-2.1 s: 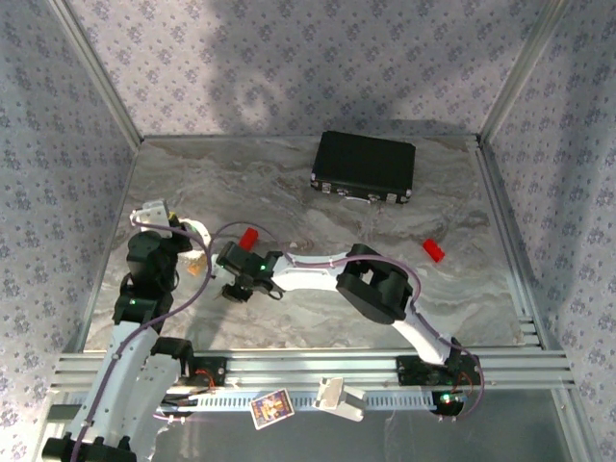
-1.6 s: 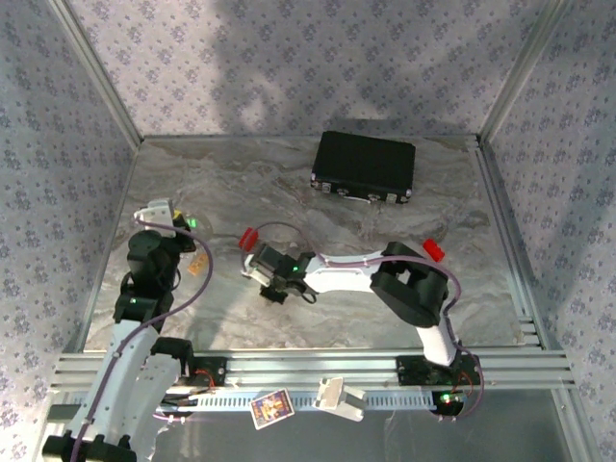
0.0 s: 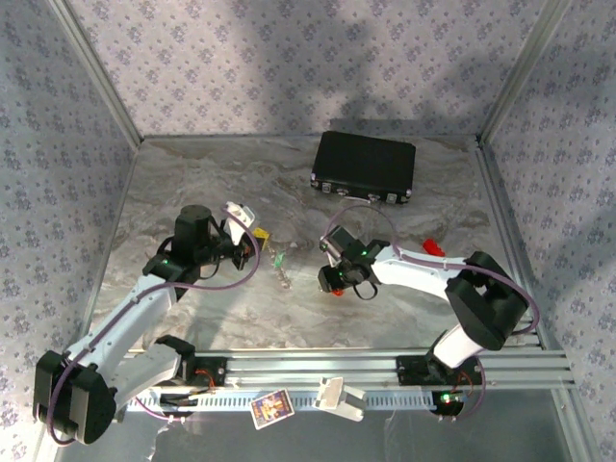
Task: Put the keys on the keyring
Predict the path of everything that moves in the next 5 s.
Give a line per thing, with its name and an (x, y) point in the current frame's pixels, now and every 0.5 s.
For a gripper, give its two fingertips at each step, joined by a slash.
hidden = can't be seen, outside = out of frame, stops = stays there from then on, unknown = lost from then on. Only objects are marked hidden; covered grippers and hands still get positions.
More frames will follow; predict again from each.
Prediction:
large metal keyring with green tag: (279, 267) (274, 262) (279, 269) (280, 267) (279, 267) (278, 268) (280, 267) (280, 267) (284, 275) (292, 284) (296, 281)
key with red tag: (329, 287) (329, 287) (329, 287) (329, 287) (329, 287) (329, 287) (329, 287) (330, 285) (330, 282) hidden (305, 253)
robot's left gripper: (267, 236)/(267, 236) (268, 237)/(268, 237) (270, 242)/(270, 242) (271, 244)/(271, 244) (272, 243)/(272, 243) (272, 243)/(272, 243) (272, 243)/(272, 243) (272, 243)/(272, 244) (276, 249)/(276, 249) (286, 249)/(286, 250) (288, 248)/(288, 248)
robot's right gripper: (326, 282)/(337, 278) (326, 264)/(336, 258) (331, 261)/(334, 250) (334, 287)/(333, 276) (331, 291)/(329, 281) (327, 289)/(326, 282) (327, 288)/(326, 284) (326, 286)/(326, 286) (323, 271)/(323, 271) (317, 255)/(317, 255) (312, 250)/(312, 249)

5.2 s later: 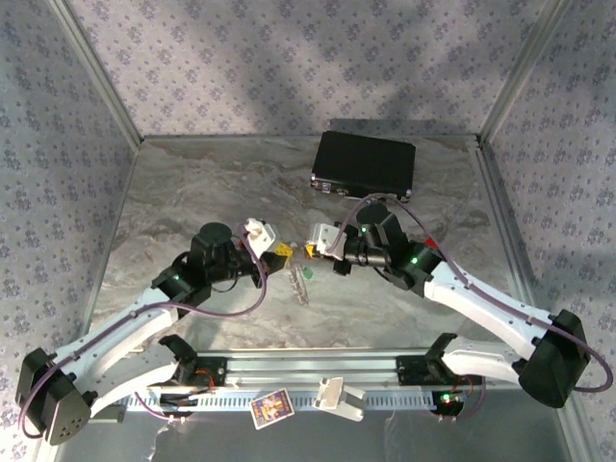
large metal keyring with green tag: (298, 279) (302, 280) (302, 284) (303, 279) (303, 282) (302, 281) (300, 279) (300, 279) (302, 281) (304, 284) (307, 288)
key with red tag: (305, 253) (310, 261) (309, 266) (307, 267) (305, 266) (305, 265) (304, 265) (304, 265) hidden hidden hidden
robot's left gripper: (291, 252)/(291, 252) (297, 258)/(298, 258) (299, 259)/(299, 259) (298, 257)/(298, 257) (297, 257)/(297, 257) (297, 256)/(297, 256) (297, 256)/(297, 256) (297, 257)/(297, 257) (300, 260)/(300, 260) stops
robot's right gripper: (309, 247)/(309, 247) (319, 250)/(319, 249) (308, 260)/(308, 259) (306, 261)/(306, 260) (304, 258)/(304, 258) (305, 255)/(305, 255) (306, 254)/(306, 254) (304, 257)/(304, 257) (310, 256)/(315, 246) (317, 273)/(320, 257) (311, 271)/(313, 259)

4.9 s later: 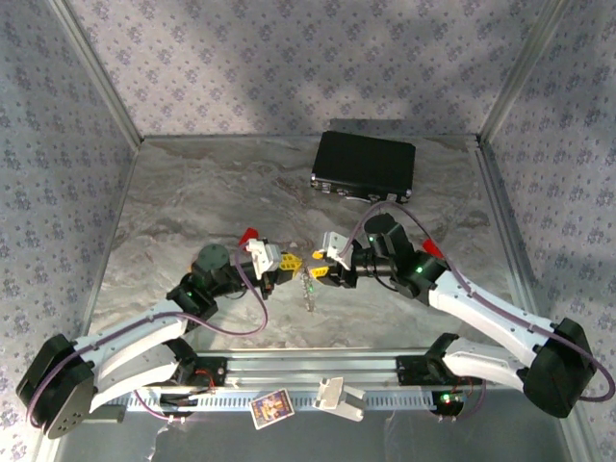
robot's left gripper: (301, 263)/(301, 263) (300, 266)/(300, 266) (301, 268)/(301, 268) (301, 270)/(301, 271) (301, 271)/(301, 271) (302, 271)/(302, 271) (303, 269)/(303, 269) (303, 269)/(303, 269) (303, 262)/(305, 272) (305, 270)/(306, 278) (307, 274)/(307, 274)
robot's right gripper: (312, 271)/(314, 257) (309, 270)/(310, 261) (307, 269)/(308, 266) (308, 273)/(308, 270) (307, 273)/(308, 271) (305, 275)/(306, 273) (306, 275)/(307, 267) (305, 271)/(305, 270) (312, 274)/(312, 274) (311, 274)/(311, 274) (313, 274)/(314, 265)

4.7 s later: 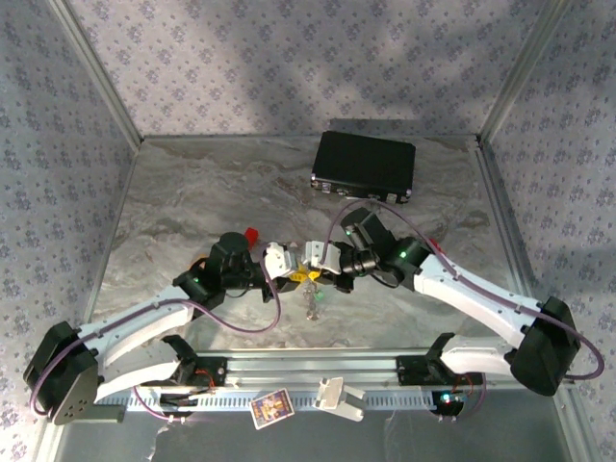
large metal keyring with green tag: (312, 298) (319, 295) (323, 291) (315, 294) stops
robot's right gripper: (311, 275)/(311, 274) (317, 275)/(318, 263) (315, 272)/(315, 266) (315, 272)/(315, 272) (314, 274)/(314, 273) (321, 278)/(322, 267) (319, 276)/(320, 271) (319, 275)/(319, 275) (318, 277)/(319, 271) (316, 278)/(316, 272) (314, 277)/(314, 273)

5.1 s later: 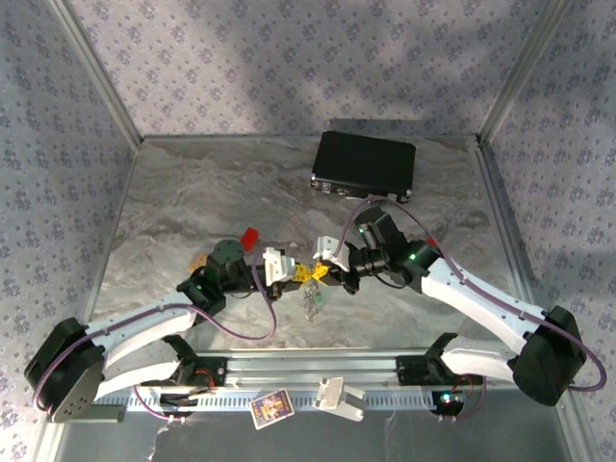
robot's right gripper: (314, 275)/(314, 275) (317, 273)/(317, 273) (316, 276)/(316, 276) (321, 274)/(322, 265) (317, 273)/(317, 268) (319, 272)/(319, 272) (318, 276)/(318, 276) (321, 278)/(322, 267) stops

